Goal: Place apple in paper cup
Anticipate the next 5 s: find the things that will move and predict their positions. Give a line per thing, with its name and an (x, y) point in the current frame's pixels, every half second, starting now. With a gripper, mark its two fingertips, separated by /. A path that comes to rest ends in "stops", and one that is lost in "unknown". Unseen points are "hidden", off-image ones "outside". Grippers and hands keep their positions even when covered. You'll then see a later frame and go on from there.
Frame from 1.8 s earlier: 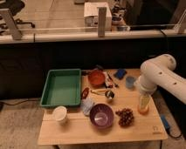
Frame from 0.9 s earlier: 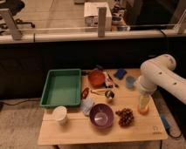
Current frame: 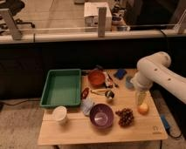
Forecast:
robot's right gripper: (138, 102)/(132, 82) (135, 98)/(129, 79) (132, 95)/(127, 77) (128, 92)/(123, 75) (126, 91)/(121, 74) (124, 90)/(120, 73) (122, 89)/(119, 73) (124, 89)/(120, 73) (132, 92)/(127, 75) (140, 97)/(133, 80) (144, 103)/(136, 85)

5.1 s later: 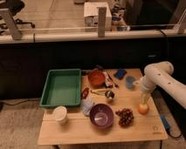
red-yellow apple: (143, 108) (143, 108) (142, 108) (142, 107) (141, 107) (141, 107) (140, 106) (140, 106) (139, 105) (137, 105) (137, 104)
robot's right gripper: (145, 103)/(136, 86) (147, 108)/(138, 90) (147, 112)/(138, 94) (146, 112)/(139, 98) (142, 107)/(140, 104) (141, 105)/(140, 104) (142, 110)/(137, 101) (142, 110)/(136, 100) (142, 111)/(134, 98) (141, 110)/(133, 98) (140, 111)/(132, 97)

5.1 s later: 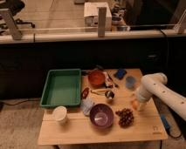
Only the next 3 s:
red-yellow apple: (137, 104) (137, 104) (138, 105) (138, 104) (137, 102) (132, 98) (127, 94)
robot's right gripper: (141, 111)/(132, 96) (142, 112)/(132, 95) (143, 111)/(136, 99) (139, 105)/(139, 103) (139, 100)/(138, 99) (135, 95)/(135, 94) (127, 94)/(126, 93)

